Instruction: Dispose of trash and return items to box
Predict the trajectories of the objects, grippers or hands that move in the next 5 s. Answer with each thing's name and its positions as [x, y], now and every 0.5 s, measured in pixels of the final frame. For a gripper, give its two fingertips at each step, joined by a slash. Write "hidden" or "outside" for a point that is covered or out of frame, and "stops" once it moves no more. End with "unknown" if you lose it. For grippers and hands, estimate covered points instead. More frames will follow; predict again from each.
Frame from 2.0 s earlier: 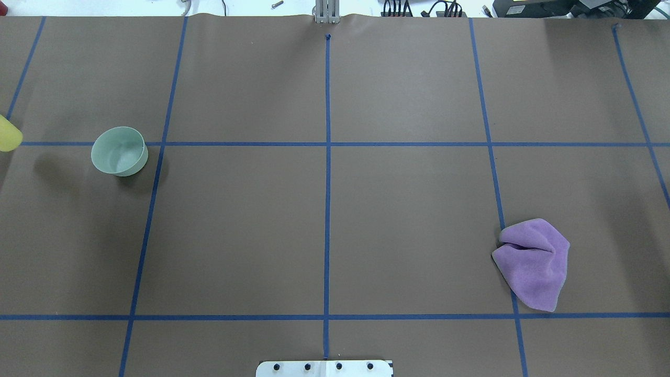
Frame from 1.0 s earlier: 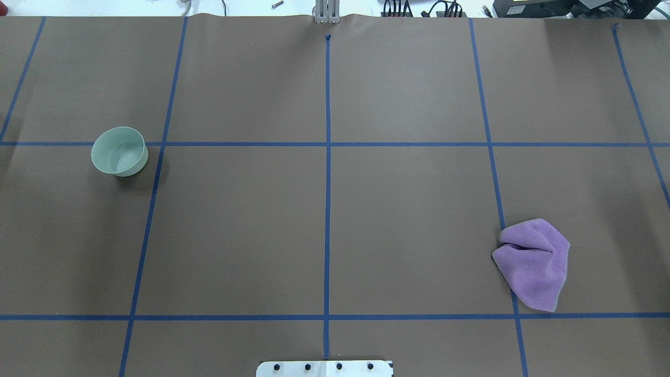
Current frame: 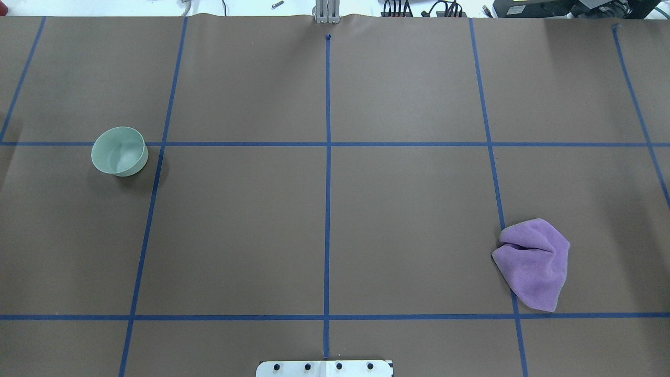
pale green bowl: [119, 152] [119, 152] [119, 152] [119, 152] [119, 152] [119, 152] [119, 152] [119, 152] [122, 153] [113, 142] [59, 116]
left gripper: outside outside outside outside outside [58, 92]/[46, 86] [109, 132]/[99, 127] [117, 147]/[107, 141] [118, 155]/[110, 151] [98, 141]/[94, 140] [72, 120]/[67, 118]

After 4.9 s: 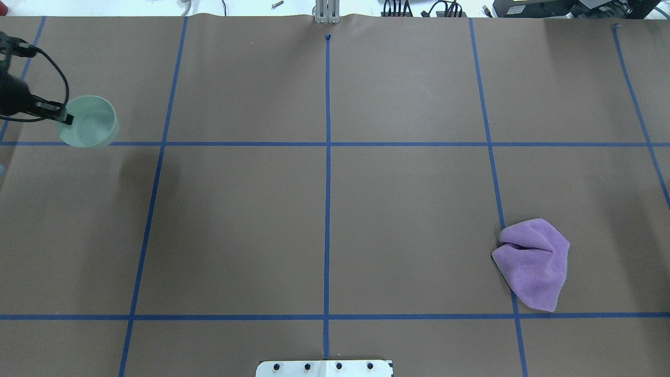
pale green bowl: [88, 121] [2, 104] hidden hidden hidden hidden hidden hidden hidden hidden hidden
right gripper: outside outside outside outside outside outside outside outside outside [621, 151]/[631, 142] [563, 182]/[566, 175]

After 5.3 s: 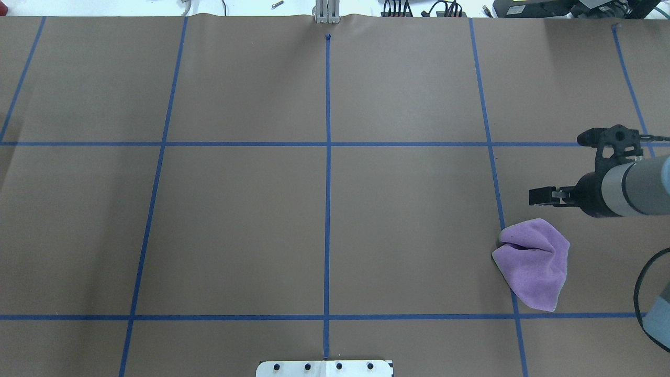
purple cloth: [535, 263] [535, 263] [535, 264] [565, 245] [607, 218] [649, 191] hidden hidden hidden hidden hidden
right gripper: [530, 200]/[530, 194] [528, 243]/[530, 238] [534, 253]/[535, 248] outside outside outside outside outside outside outside outside

